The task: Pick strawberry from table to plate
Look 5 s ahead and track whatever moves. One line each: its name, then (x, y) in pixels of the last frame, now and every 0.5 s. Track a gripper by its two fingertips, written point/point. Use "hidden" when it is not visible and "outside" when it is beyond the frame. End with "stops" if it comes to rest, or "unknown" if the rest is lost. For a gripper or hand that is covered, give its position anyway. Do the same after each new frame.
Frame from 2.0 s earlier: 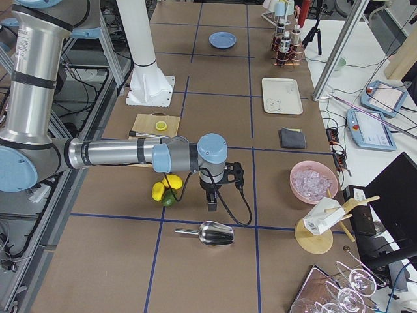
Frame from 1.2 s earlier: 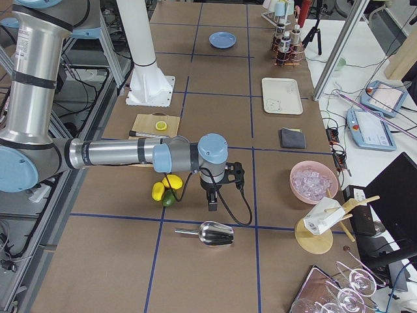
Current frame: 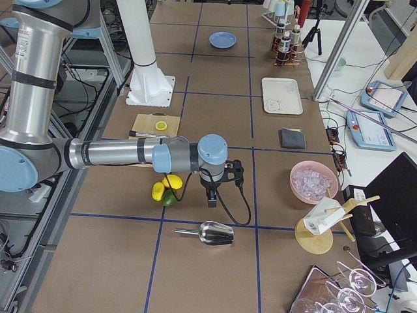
blue plate: (222, 40) (222, 40) (222, 40) (222, 40) (222, 40) (225, 41) (226, 50) (223, 67) (219, 83) (218, 91) (218, 91)
robot's left gripper: (233, 3)/(228, 8) (230, 18)/(225, 22) (228, 27)/(224, 31) (227, 32)/(223, 35) (227, 35)/(223, 38) (226, 37)/(226, 38) (231, 41)/(231, 41) (218, 68)/(218, 68) (215, 82)/(215, 82) stops

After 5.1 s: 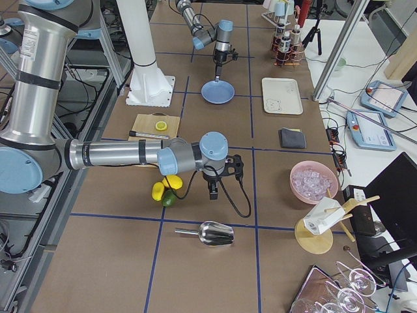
red strawberry: hidden hidden hidden hidden hidden hidden (215, 126) (213, 92) (216, 89) stops
robot's left gripper: (215, 81)/(216, 83) (214, 76)/(214, 79) (214, 76)/(214, 79) (214, 76)/(214, 79) (214, 76)/(214, 78) (214, 74)/(214, 77) (213, 70)/(213, 72) (214, 65)/(214, 67) stops
robot's right gripper: (211, 173)/(213, 194) (215, 164)/(215, 182) (217, 162)/(216, 179) (217, 165)/(216, 180) (217, 168)/(217, 176) (218, 155)/(218, 160) (219, 121)/(218, 126) (216, 93)/(214, 97) (217, 89)/(215, 93) stops

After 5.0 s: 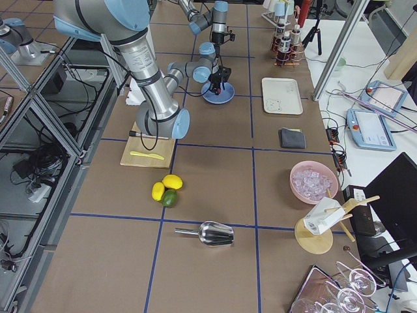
robot's left gripper: (215, 64)/(215, 66) (215, 64)/(215, 66) (215, 63)/(215, 65) (218, 58)/(217, 60) (224, 45)/(222, 48) (230, 26)/(225, 30) (234, 3)/(229, 9) outside/(224, 3) stops
robot's right gripper: (219, 91)/(217, 95) (219, 90)/(216, 96) (220, 86)/(215, 97) (217, 96)/(212, 108) (217, 125)/(215, 140) (223, 157)/(224, 175) (224, 171)/(227, 191) (222, 172)/(224, 193) (219, 168)/(222, 188) (217, 168)/(221, 188) (213, 173)/(216, 193)

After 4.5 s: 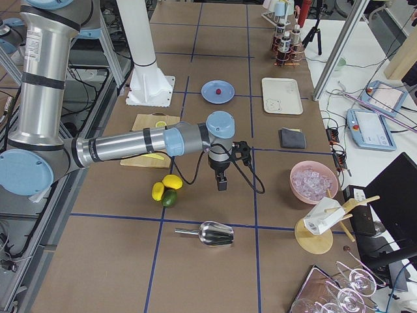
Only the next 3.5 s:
robot's right gripper: (217, 169)/(221, 188) (212, 173)/(215, 193) (213, 174)/(215, 195) (210, 178)/(214, 199) (206, 188)/(210, 210) stops

